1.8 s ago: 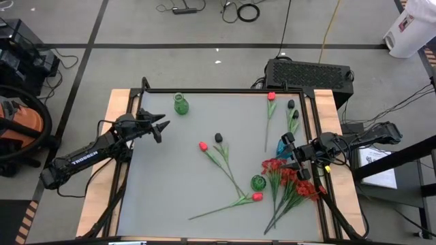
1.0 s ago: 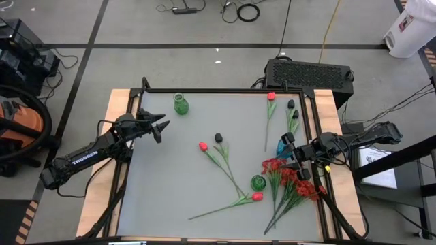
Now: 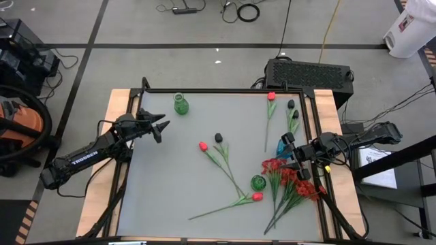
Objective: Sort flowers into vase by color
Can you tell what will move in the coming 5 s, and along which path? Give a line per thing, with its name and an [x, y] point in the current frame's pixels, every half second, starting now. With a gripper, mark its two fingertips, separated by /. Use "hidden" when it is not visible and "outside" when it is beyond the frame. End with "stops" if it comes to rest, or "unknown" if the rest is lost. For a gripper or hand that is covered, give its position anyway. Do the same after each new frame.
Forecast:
robot's left gripper: [166, 116]/[170, 122] [166, 116]/[170, 121] [172, 123]/[171, 131] [178, 135]/[175, 144] [201, 152]/[199, 161] [217, 172]/[215, 182] [221, 183]/[219, 193] [228, 196]/[228, 206] [234, 197]/[234, 207] [229, 198]/[230, 208] [233, 199]/[235, 209]

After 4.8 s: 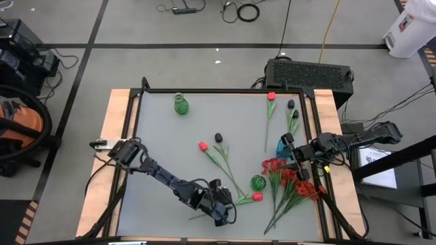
red tulip: [233, 205] [233, 205] [233, 205] [233, 205] [233, 205] [233, 205] [234, 204] [236, 201] [219, 180] [199, 158] [172, 132]
red tulip: [218, 164] [218, 164] [218, 164] [218, 164] [218, 164] [218, 164] [218, 163] [219, 162] [217, 158] stops
robot's left gripper: [231, 197]/[233, 207] [233, 198]/[235, 208] [235, 194]/[237, 203] [233, 196]/[235, 206] [233, 198]/[235, 205] [234, 204]/[234, 206] [234, 205]/[234, 205] [237, 200]/[237, 200] [216, 166]/[216, 166] [202, 157]/[202, 158] [168, 127]/[168, 128]

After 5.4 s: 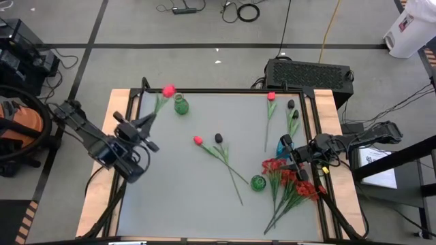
red tulip: [154, 114] [131, 99] [122, 94] [130, 96] [131, 98] [116, 88] [115, 86] [143, 90] [149, 83] [156, 65] [158, 60]
robot's left gripper: [154, 112]/[155, 113] [133, 98]/[134, 98] [121, 90]/[122, 91] [135, 98]/[135, 99] [134, 98]/[134, 98] [115, 87]/[115, 87] [117, 87]/[118, 87] [144, 90]/[144, 91] [151, 83]/[152, 83] [156, 65]/[157, 65] [159, 60]/[159, 61]

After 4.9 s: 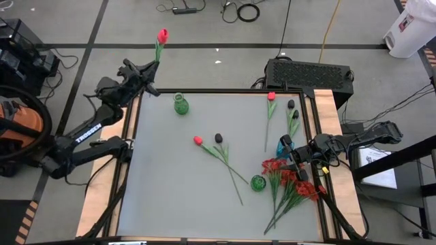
red tulip: [157, 61] [163, 59] [169, 60] [173, 62] [174, 62] [179, 64] [185, 64] [187, 69] [188, 75] [178, 84] [174, 92]
robot's left gripper: [158, 61]/[158, 62] [166, 59]/[166, 59] [171, 62]/[172, 62] [176, 65]/[176, 65] [178, 64]/[178, 64] [179, 64]/[180, 65] [187, 65]/[188, 65] [192, 70]/[192, 70] [189, 70]/[191, 71] [175, 72]/[179, 76] [166, 85]/[169, 90]

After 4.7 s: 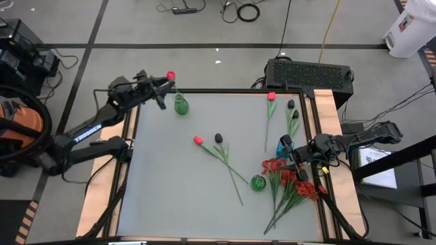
robot's left gripper: [170, 78]/[174, 83] [167, 85]/[170, 90] [169, 90]/[173, 94] [161, 101]/[164, 105] [169, 118]/[170, 123] [177, 140]/[176, 146] [183, 151]/[182, 156] [186, 153]/[186, 159] stops
robot's right gripper: [275, 169]/[272, 162] [275, 169]/[272, 162] [275, 169]/[272, 162] [275, 169]/[272, 162] [275, 169]/[272, 162] [275, 169]/[272, 162] [275, 169]/[272, 162] [275, 169]/[272, 162] [273, 157]/[271, 151] [273, 138]/[274, 133] [267, 130]/[270, 126]

